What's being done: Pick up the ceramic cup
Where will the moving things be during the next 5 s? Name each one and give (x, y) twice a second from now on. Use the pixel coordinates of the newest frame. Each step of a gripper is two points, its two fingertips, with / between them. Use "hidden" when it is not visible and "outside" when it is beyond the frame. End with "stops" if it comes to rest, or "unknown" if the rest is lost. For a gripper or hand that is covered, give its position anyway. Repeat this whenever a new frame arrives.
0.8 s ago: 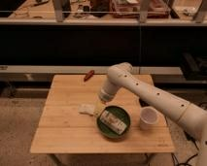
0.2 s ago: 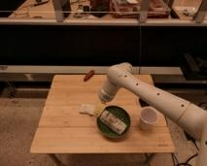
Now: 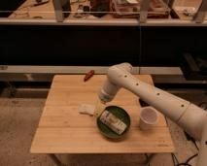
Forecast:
robot's right gripper: (100, 98)/(96, 116) (100, 98)/(96, 116) (100, 98)/(96, 116) (100, 98)/(96, 116) (114, 89)/(109, 107) (136, 90)/(129, 108) (151, 94)/(142, 110) (151, 93)/(142, 109) (172, 84)/(159, 101) (174, 91)/(159, 106) (171, 92)/(156, 107)

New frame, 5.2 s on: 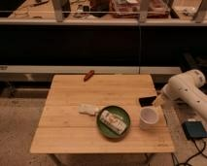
white cup: (148, 119) (148, 119) (148, 119) (148, 119) (148, 119) (148, 119) (149, 118) (150, 118) (149, 114) (146, 112) (150, 102)
robot's right gripper: (170, 91)/(155, 105) (169, 89)/(154, 103) (170, 88)/(155, 102) (170, 90)/(155, 104) (167, 95)/(154, 110) (166, 97)/(153, 112) (162, 100)/(150, 115) (158, 107)/(150, 116) (152, 111)/(150, 113) (149, 109)/(148, 110) (152, 101)/(151, 102)

